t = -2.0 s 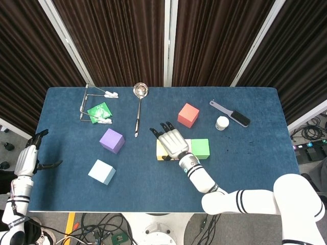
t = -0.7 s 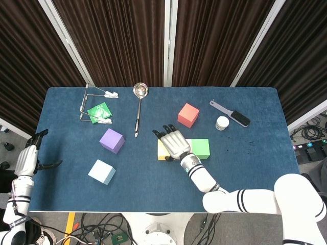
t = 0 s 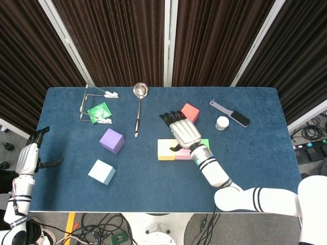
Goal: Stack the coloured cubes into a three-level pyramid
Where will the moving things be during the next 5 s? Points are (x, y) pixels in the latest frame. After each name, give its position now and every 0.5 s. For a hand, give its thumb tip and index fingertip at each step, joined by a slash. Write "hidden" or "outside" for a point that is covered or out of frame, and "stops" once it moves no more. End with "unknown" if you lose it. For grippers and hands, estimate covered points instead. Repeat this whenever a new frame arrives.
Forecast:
purple cube: (112, 141) (112, 141) (112, 141) (112, 141) (114, 141) (121, 138) (144, 139) (164, 141) (173, 142) stops
left hand: (64, 159)/(50, 127) (89, 153)/(78, 120) (117, 152)/(105, 123) (117, 153)/(106, 122) (119, 149)/(107, 120) (126, 145)/(115, 114) (145, 151)/(142, 113) (166, 152)/(168, 116) (173, 153)/(181, 118) (173, 154)/(182, 120) (172, 155)/(182, 120)
right hand: (170, 149)/(159, 115) (198, 128)/(197, 91) (206, 128)/(206, 91) (210, 129)/(209, 93) (210, 130)/(209, 95) (212, 129)/(214, 94) (221, 124)/(226, 87) (231, 126)/(238, 90) (237, 126)/(247, 91) stops

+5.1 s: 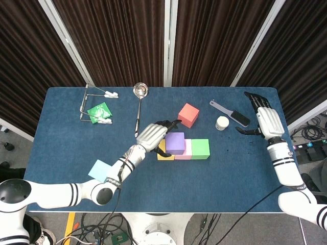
red cube: (188, 115) (188, 115) (188, 115) (188, 115) (186, 115) (190, 112) (215, 113) (217, 125) (216, 141) (214, 143) (208, 143)
left hand: (171, 155)/(181, 120) (131, 142)/(135, 105) (81, 144)/(70, 108) (71, 144)/(56, 109) (70, 145)/(56, 110) (74, 144)/(58, 110) (77, 146)/(62, 111) (82, 148)/(69, 113) stops
right hand: (236, 128)/(244, 92) (231, 128)/(236, 93) (211, 126)/(200, 97) (195, 124)/(179, 102) (190, 123)/(172, 99) (194, 121)/(179, 92) (217, 123)/(215, 92) (220, 134)/(224, 113) (221, 150)/(222, 129) (218, 152)/(220, 131) (212, 152)/(215, 132)

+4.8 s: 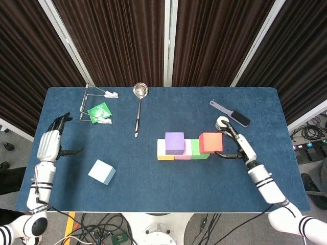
red cube: (211, 143) (204, 143) (200, 144) (198, 144) (196, 144) stops
left hand: (83, 148)/(70, 113) (81, 148)/(67, 114) (80, 149)/(65, 115) stops
right hand: (215, 152)/(217, 132) (207, 151)/(211, 131) (203, 151)/(208, 132) (201, 152)/(206, 133) (198, 153)/(204, 133) (197, 153)/(202, 134) (196, 153)/(201, 134) (197, 153)/(201, 131) (206, 150)/(206, 122) (199, 146)/(191, 114) (194, 151)/(183, 120)

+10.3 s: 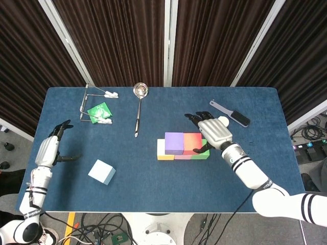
left hand: (82, 156)/(70, 120) (86, 159)/(77, 124) (85, 158)/(74, 124) (85, 158)/(74, 124) (85, 158)/(75, 124) (85, 158)/(75, 124) (84, 156)/(73, 122) (88, 164)/(80, 130) (95, 177)/(90, 142) (103, 180)/(114, 148) (95, 185)/(111, 154)
right hand: (193, 150)/(184, 115) (180, 152)/(169, 118) (177, 152)/(167, 120) (178, 152)/(167, 120) (179, 152)/(168, 120) (179, 152)/(168, 121) (178, 153)/(166, 121) (183, 145)/(173, 110) (191, 139)/(185, 102) (202, 138)/(198, 101) (203, 139)/(200, 102)

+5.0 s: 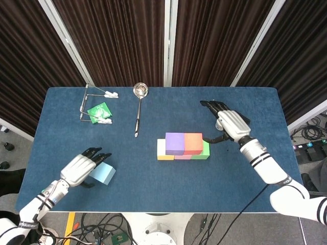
light blue cube: (102, 172) (101, 174) (92, 149) (118, 124) (159, 124) (178, 129) (183, 131) (187, 134) (190, 136) stops
left hand: (95, 185)/(111, 154) (96, 186)/(114, 154) (93, 161)/(92, 124) (117, 135)/(108, 111) (157, 134)/(149, 110) (177, 138)/(169, 116) (182, 140)/(173, 119) (186, 143)/(178, 122) (188, 145)/(181, 124) (188, 146)/(182, 125) (188, 147)/(184, 125)
right hand: (203, 139)/(200, 102) (203, 141)/(201, 104) (215, 136)/(217, 102) (225, 126)/(231, 90) (226, 120)/(234, 82) (224, 121)/(231, 85) (225, 121)/(230, 87) (226, 122)/(231, 89) (228, 122)/(234, 89) stops

